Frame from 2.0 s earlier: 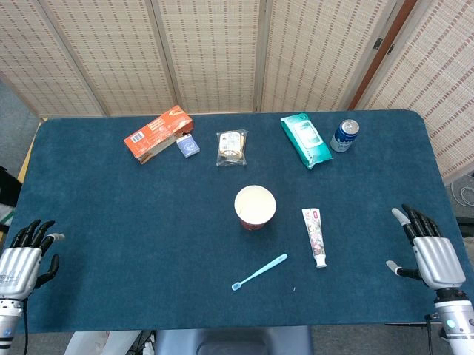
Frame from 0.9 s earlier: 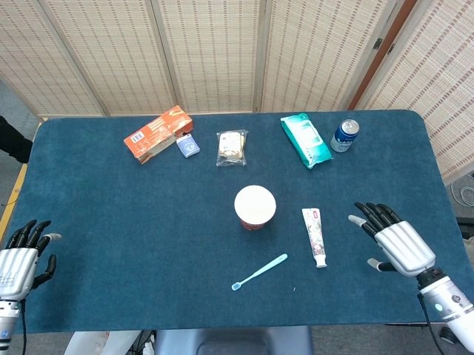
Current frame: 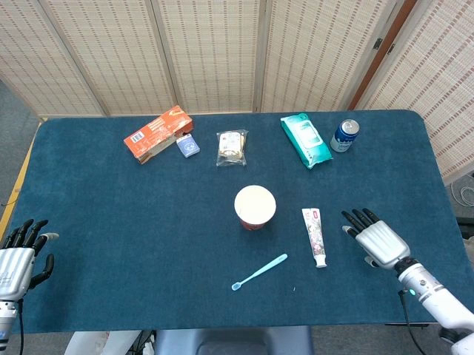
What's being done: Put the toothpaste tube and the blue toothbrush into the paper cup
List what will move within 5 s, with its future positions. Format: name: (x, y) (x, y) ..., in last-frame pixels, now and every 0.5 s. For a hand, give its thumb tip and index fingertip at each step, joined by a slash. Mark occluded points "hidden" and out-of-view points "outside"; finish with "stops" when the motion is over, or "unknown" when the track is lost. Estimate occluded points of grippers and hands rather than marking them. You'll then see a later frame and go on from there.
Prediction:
right robot hand: (366, 258)/(344, 227) (344, 258)/(322, 232) (332, 259)/(308, 234) (317, 261)/(293, 238) (306, 264)/(282, 243) (313, 263)/(290, 242) (313, 263)/(294, 243) (311, 261)/(295, 245) (310, 260)/(298, 247) stops

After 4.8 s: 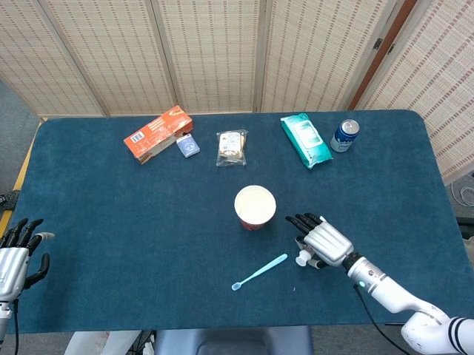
toothpaste tube: (312, 240) (307, 246) (302, 247) (297, 247) (285, 249) (263, 249) (245, 236) (243, 217) (253, 201) (261, 199) (259, 201)
left robot hand: (46, 254)/(53, 235) (46, 254)/(53, 235) (46, 254)/(53, 235) (46, 254)/(53, 235) (45, 254)/(52, 235) (42, 253)/(49, 234) (38, 253)/(45, 233) (35, 252)/(42, 233) stops
right robot hand: (307, 259)/(301, 248) (307, 260)/(301, 246) (304, 259)/(299, 244) (301, 259)/(296, 242) (291, 260)/(285, 243) (269, 260)/(262, 241) (251, 249)/(244, 229) (247, 229)/(241, 209) (256, 211)/(252, 192) (261, 206)/(258, 188) (261, 209)/(256, 192)

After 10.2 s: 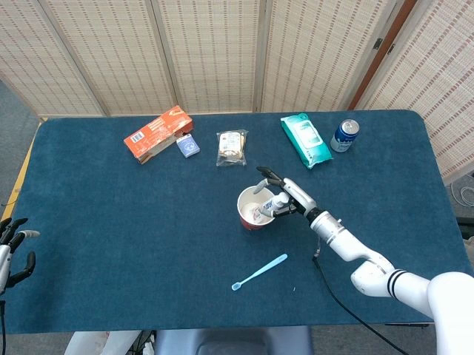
left robot hand: (32, 252)/(39, 234) (33, 252)/(40, 234) (34, 252)/(42, 234) (36, 252)/(43, 234) (37, 253)/(44, 234) (37, 253)/(44, 234) (36, 252)/(43, 234) (33, 252)/(41, 234) (29, 251)/(36, 233) (24, 250)/(31, 231) (21, 249)/(28, 230)
right robot hand: (260, 210)/(254, 192) (260, 210)/(254, 191) (264, 216)/(253, 187) (271, 231)/(257, 198) (284, 255)/(264, 230) (292, 273)/(275, 251) (287, 279)/(271, 258) (280, 281)/(264, 263) (271, 282)/(257, 267) (265, 282)/(253, 268) (263, 281)/(251, 268)

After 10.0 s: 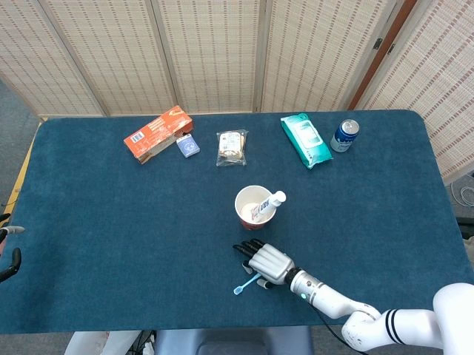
blue toothbrush: (261, 274) (261, 273) (261, 273) (262, 275) (261, 275) (258, 275) (251, 273) (232, 266) (216, 250) (220, 226) (233, 211)
right robot hand: (258, 281)/(250, 273) (257, 279)/(251, 273) (257, 279)/(252, 274) (259, 280)/(256, 276) (257, 281)/(253, 276) (254, 281)/(250, 275) (248, 278)/(244, 272) (232, 270)/(227, 263) (218, 254)/(212, 247) (221, 230)/(216, 224) (235, 214)/(230, 208)

